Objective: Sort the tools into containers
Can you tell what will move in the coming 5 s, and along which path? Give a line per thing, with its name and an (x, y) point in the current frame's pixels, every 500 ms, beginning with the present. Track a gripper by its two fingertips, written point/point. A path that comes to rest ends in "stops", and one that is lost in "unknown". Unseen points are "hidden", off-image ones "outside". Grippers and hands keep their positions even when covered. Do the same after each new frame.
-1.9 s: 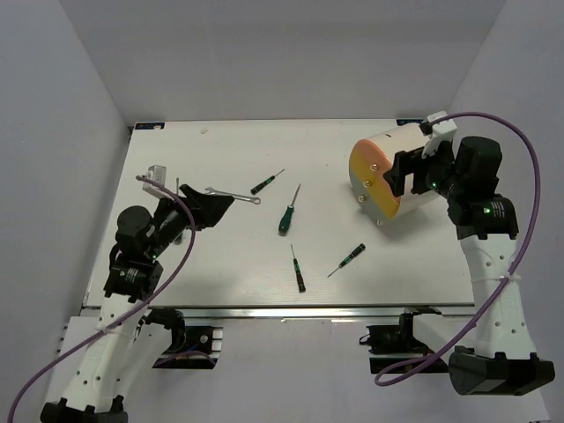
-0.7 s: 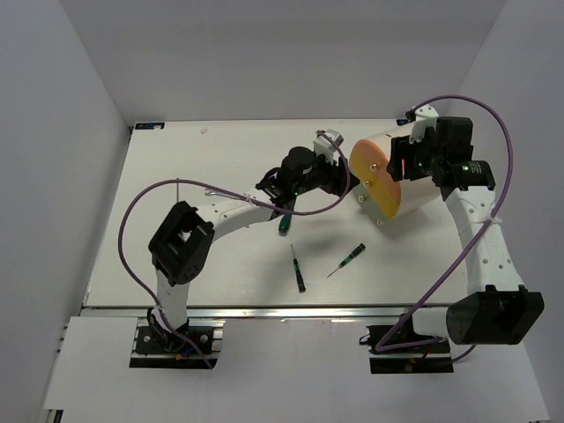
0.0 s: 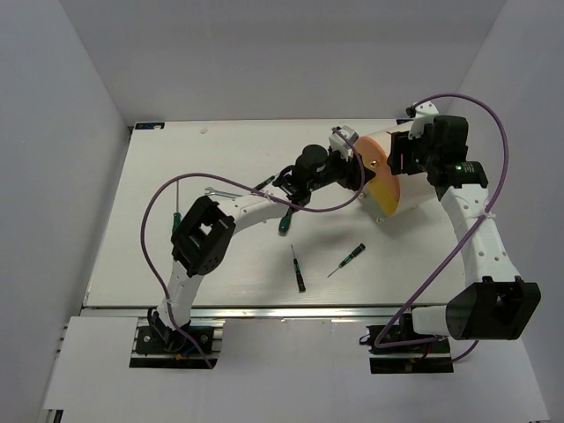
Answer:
cream cylindrical drawer cabinet: (400, 171) (401, 170) (401, 170) (396, 172) (390, 174) (387, 175) stops
orange drawer: (397, 159) (398, 157) (397, 157) (389, 161) (378, 166) (366, 171) (359, 175) (354, 178) stops
yellow drawer: (389, 175) (389, 174) (389, 174) (383, 177) (378, 180) (374, 181) stops
robot's left gripper: (362, 164)/(375, 173) (370, 160)/(380, 167) (372, 159)/(377, 162) (367, 163)/(372, 165) (349, 172)/(354, 175) (343, 177)/(348, 180) (327, 182)/(339, 190) (306, 176)/(319, 181) (252, 226)/(265, 222) (256, 247)/(270, 240) (252, 245)/(265, 238)
robot's right gripper: (389, 161)/(408, 157) (390, 160)/(407, 156) (383, 167)/(409, 162) (382, 167)/(408, 163) (370, 175)/(395, 169) (373, 166)/(397, 159) (372, 167)/(397, 156) (363, 208)/(366, 186) (341, 287)/(330, 270) (346, 279)/(337, 264) (349, 269)/(341, 258)

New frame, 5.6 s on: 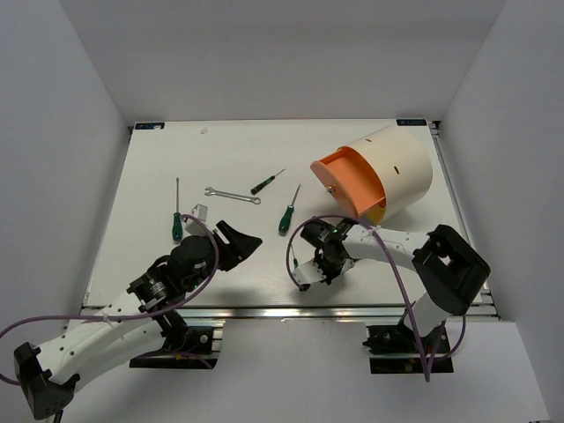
small black-green precision screwdriver: hidden hidden (314, 175) (351, 158) (350, 172) (350, 180) hidden hidden hidden hidden hidden
small black-green precision screwdriver: (298, 269) (298, 269) (298, 269) (298, 269) (300, 268) (308, 250) (332, 190) (356, 164) (361, 168) (346, 169) (342, 169)
robot's left gripper: (248, 247)/(260, 239) (246, 246)/(258, 238) (258, 249)/(271, 240) (282, 257)/(302, 248) (288, 269)/(304, 265) (299, 269)/(299, 269) (309, 201)/(309, 201) (362, 172)/(362, 172) (362, 156)/(379, 149) (283, 156)/(289, 154) (207, 241)/(225, 229)
robot's right gripper: (340, 267)/(340, 267) (316, 255)/(316, 254) (311, 168)/(311, 166) (349, 156)/(350, 155) (347, 163)/(362, 152) (366, 148)/(390, 134) (393, 142)/(393, 142) (397, 149)/(397, 149) (387, 157)/(402, 149) (346, 170)/(352, 151) (261, 191)/(259, 166)

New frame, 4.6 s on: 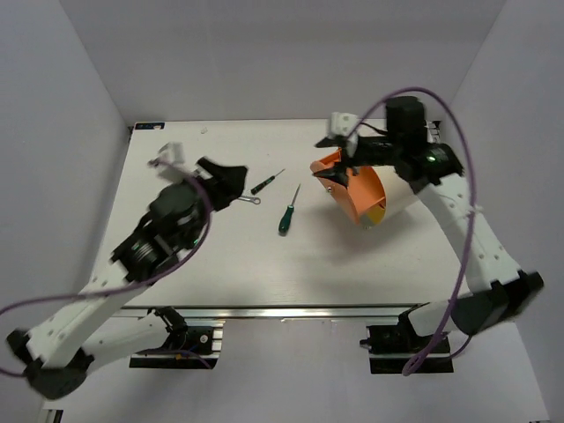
small black-green precision screwdriver: (267, 182) (267, 182) (267, 182) (267, 182) hidden hidden hidden (294, 151) (340, 165) (351, 174) (361, 186)
robot's left gripper: (231, 176)/(247, 167) (204, 243)/(224, 232) (214, 197)/(231, 195) (244, 177)/(264, 185) (259, 183)/(275, 193) (259, 185)/(264, 188) (262, 178)/(265, 179) (290, 158)/(292, 156) (340, 170)/(342, 167) (353, 183)/(360, 174) (356, 156)/(356, 156)
robot's right gripper: (312, 173)/(314, 147) (259, 193)/(257, 172) (275, 132)/(287, 111) (360, 125)/(370, 110) (383, 140)/(393, 122) (385, 145)/(395, 129) (389, 143)/(397, 132) (398, 147)/(398, 147) (402, 148)/(402, 148) (402, 150)/(402, 150) (399, 152)/(399, 151)

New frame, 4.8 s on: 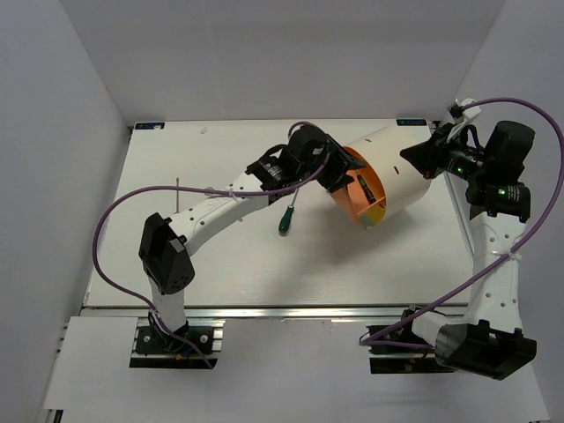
orange drawer: (354, 178) (354, 178) (355, 178) (357, 176) (366, 171) (373, 168) (375, 167) (375, 167) (376, 165) (378, 164) (366, 170)
small black-green precision screwdriver: hidden (342, 169) (342, 169) (344, 168) (347, 162) hidden (345, 161) (345, 161) (346, 160) (348, 159) (338, 165)
small black-green precision screwdriver: (363, 184) (356, 188) (350, 189) (351, 186) (360, 181) hidden hidden hidden hidden hidden hidden
robot's left gripper: (354, 177)/(364, 164) (285, 175)/(292, 171) (298, 198)/(298, 198) (325, 192)/(328, 191) (348, 185)/(351, 184) (355, 186)/(359, 185) (317, 185)/(329, 181) (338, 184)/(348, 181) (348, 173)/(356, 170) (353, 170)/(358, 168) (343, 176)/(347, 174)
robot's right gripper: (401, 150)/(401, 150) (350, 160)/(350, 160) (378, 127)/(381, 126) (416, 131)/(422, 129) (414, 136)/(420, 134) (413, 138)/(420, 135) (421, 140)/(435, 135) (422, 136)/(435, 130) (418, 143)/(430, 136) (417, 145)/(429, 139) (417, 147)/(429, 141)

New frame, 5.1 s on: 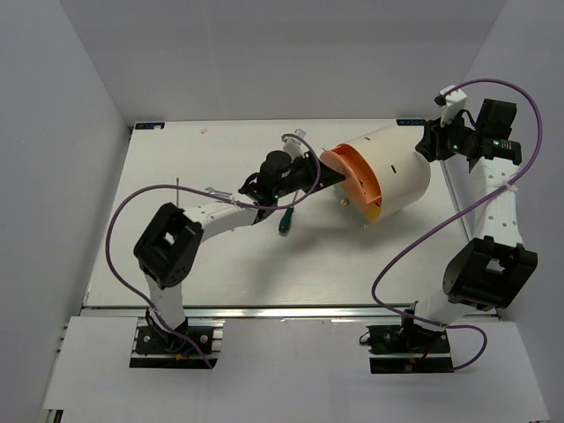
robot's left gripper: (339, 178)/(343, 176) (329, 184)/(339, 180) (325, 187)/(334, 184) (283, 151)/(291, 146) (295, 154)/(304, 147) (306, 153)/(315, 146) (314, 152)/(321, 146) (317, 153)/(322, 148) (320, 151)/(321, 150) (324, 141)/(324, 141) (335, 136)/(335, 136)
robot's right gripper: (417, 147)/(429, 141) (417, 134)/(433, 124) (366, 151)/(370, 142) (357, 164)/(362, 152) (360, 163)/(366, 150) (360, 165)/(366, 153) (361, 166)/(367, 154) stops

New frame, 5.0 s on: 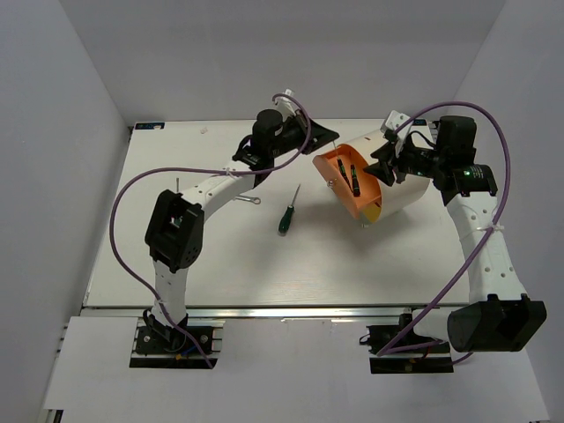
orange drawer: (355, 175) (355, 175) (355, 175) (355, 176) (354, 176) (370, 169) (374, 167) stops
yellow drawer: (369, 181) (369, 181) (369, 181) (369, 181) (368, 182) (362, 187) (365, 185) (365, 185) (367, 184) (363, 187) (354, 191)
robot's left gripper: (338, 135)/(338, 135) (345, 142)/(345, 142) (342, 121)/(350, 116) (303, 164)/(306, 162) (317, 184)/(324, 180) (340, 174)/(347, 170) (335, 180)/(338, 177) (335, 190)/(344, 183) (345, 189)/(350, 185) (345, 189)/(348, 187) (330, 196)/(333, 194)
robot's right gripper: (364, 167)/(371, 155) (365, 168)/(372, 155) (366, 166)/(374, 153) (414, 123)/(432, 122) (412, 134)/(427, 137) (407, 139)/(419, 141) (418, 137)/(434, 139) (427, 137)/(443, 139) stops

